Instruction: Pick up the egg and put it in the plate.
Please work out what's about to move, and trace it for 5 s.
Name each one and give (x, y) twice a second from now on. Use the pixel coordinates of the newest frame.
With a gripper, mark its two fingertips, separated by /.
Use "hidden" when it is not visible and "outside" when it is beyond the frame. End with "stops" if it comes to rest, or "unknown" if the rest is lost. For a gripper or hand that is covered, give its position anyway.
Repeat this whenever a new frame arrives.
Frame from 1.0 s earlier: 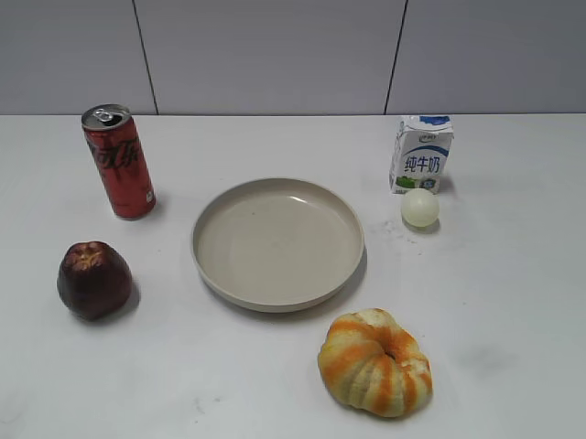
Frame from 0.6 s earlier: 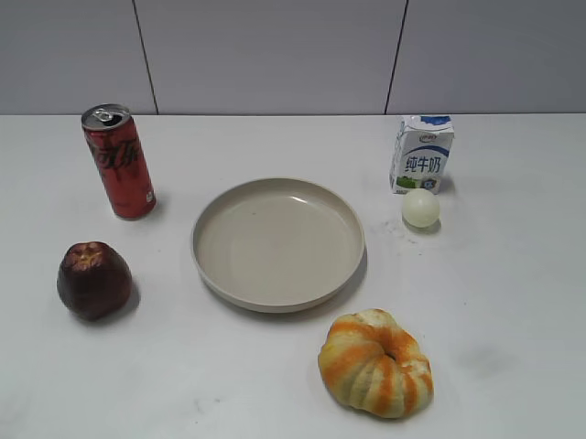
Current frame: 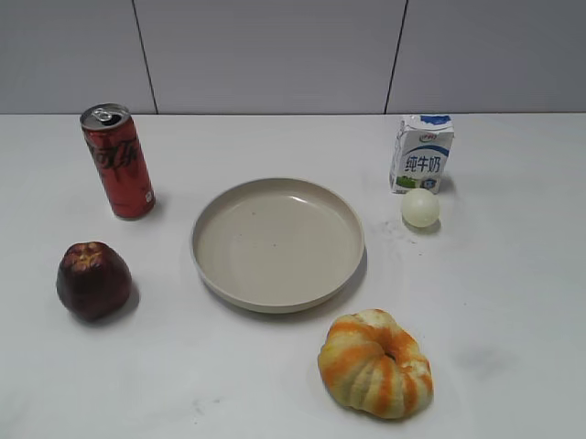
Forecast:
white egg: (420, 208) (420, 208) (420, 208) (420, 208) (420, 208) (420, 208) (413, 206) (359, 198) (294, 216) (324, 215) (316, 221)
robot's right gripper: outside (535, 121)/outside (454, 146)/(504, 145) (413, 178)/(456, 178) (401, 187)/(442, 178) (397, 199)/(435, 192) (403, 209)/(435, 203) (329, 201)/(360, 192) (265, 222)/(302, 199) (288, 189)/(328, 170) (440, 128)/(487, 122)

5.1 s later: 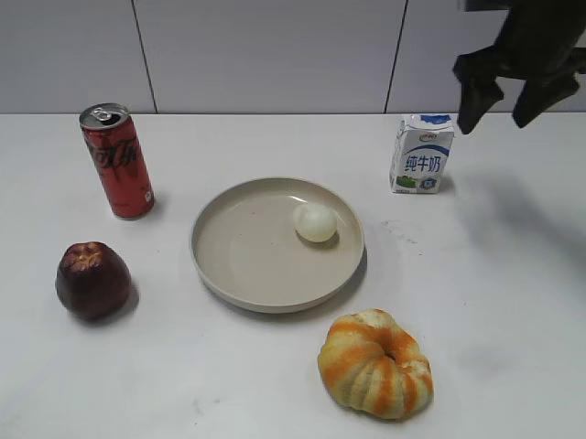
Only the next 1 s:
white egg: (315, 222) (286, 235) (291, 232)
robot's right gripper: (464, 123)/(512, 119) (544, 165)/outside outside

